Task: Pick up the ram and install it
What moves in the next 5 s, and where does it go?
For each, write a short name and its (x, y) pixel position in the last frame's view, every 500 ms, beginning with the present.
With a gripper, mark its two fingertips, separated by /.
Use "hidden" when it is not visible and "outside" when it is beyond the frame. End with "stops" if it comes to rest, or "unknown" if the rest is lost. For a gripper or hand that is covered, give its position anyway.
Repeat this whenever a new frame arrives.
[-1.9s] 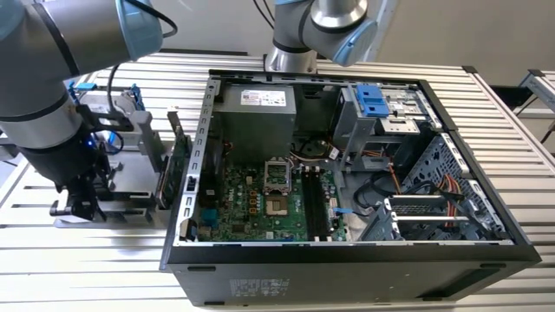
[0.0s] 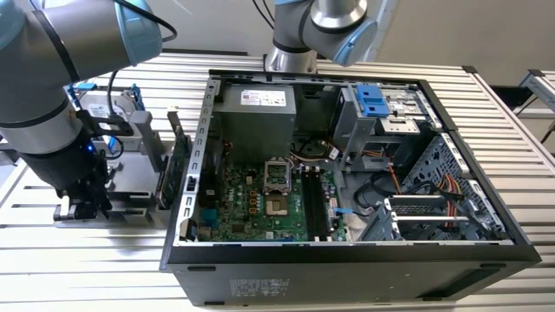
gripper: (109, 189)/(94, 234) (109, 189)/(94, 234) (109, 189)/(94, 233) (109, 189)/(94, 233) (109, 189)/(94, 233) (105, 214)/(105, 214) stops

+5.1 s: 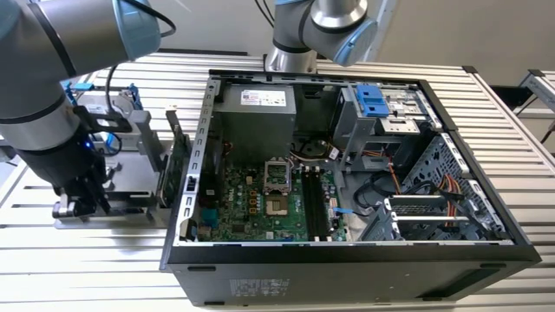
RAM stick: (104, 212) (103, 211) (102, 209) (101, 208) (100, 207) stops

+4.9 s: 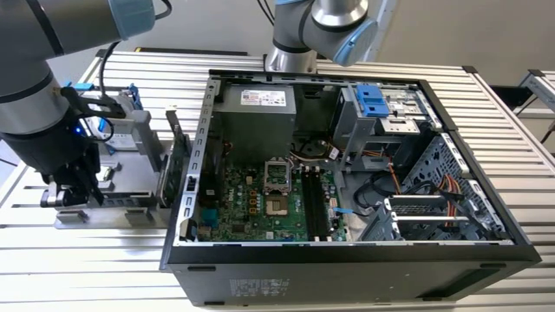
RAM stick: (97, 204) (97, 204) (97, 203) (96, 203) (96, 202) (95, 202) (94, 201) (93, 200) (92, 198) stops

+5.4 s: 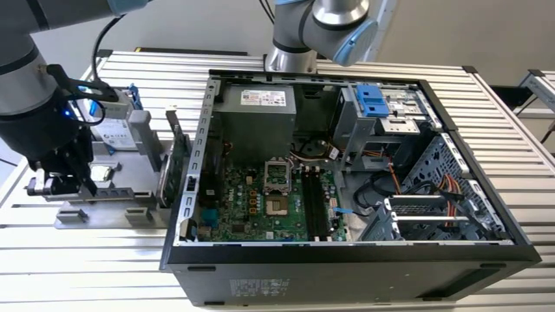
RAM stick: (88, 194) (86, 193) (85, 191) (84, 190) (82, 188) (81, 186) (80, 185) (79, 183) (78, 182) stops
gripper: (89, 194)/(89, 194) (88, 192)/(88, 192) (87, 190)/(87, 190) (85, 188)/(85, 188) (84, 187)/(84, 187) (83, 185)/(83, 185) (81, 183)/(81, 183) (80, 182)/(80, 182) (79, 180)/(79, 180) stops

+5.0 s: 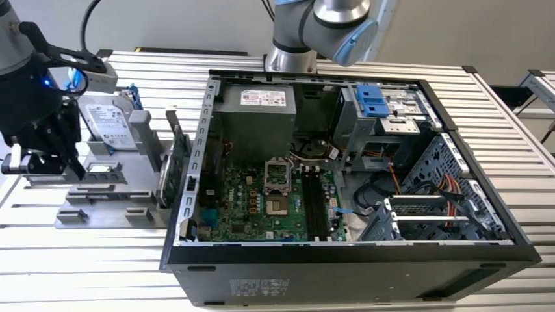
RAM stick: (75, 179) (74, 177) (73, 176) (72, 173) (70, 171) (69, 168) (68, 164) (68, 161) (67, 160) stops
gripper: (77, 177)/(77, 177) (75, 175)/(75, 175) (74, 174)/(74, 174) (73, 172)/(73, 172) (72, 170)/(72, 170) (72, 165)/(72, 165) (71, 162)/(71, 162) (70, 160)/(70, 160) (69, 158)/(69, 158) stops

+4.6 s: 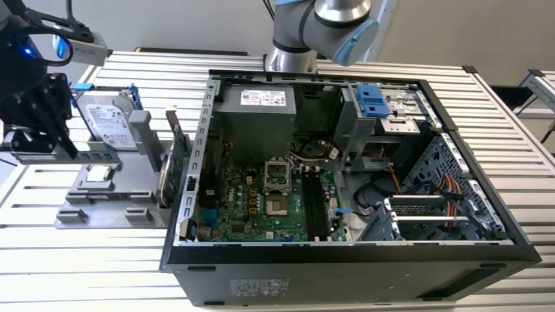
RAM stick: (66, 158) (65, 156) (64, 155) (63, 153) (61, 151) (60, 149) (59, 147) (58, 144) (56, 141) (54, 137) (53, 134)
gripper: (69, 156)/(69, 156) (68, 155)/(68, 155) (67, 153)/(67, 153) (66, 151)/(66, 151) (64, 149)/(64, 149) (63, 148)/(63, 148) (61, 145)/(61, 145) (59, 142)/(59, 142) (57, 139)/(57, 139) (54, 135)/(54, 135) (52, 132)/(52, 132)

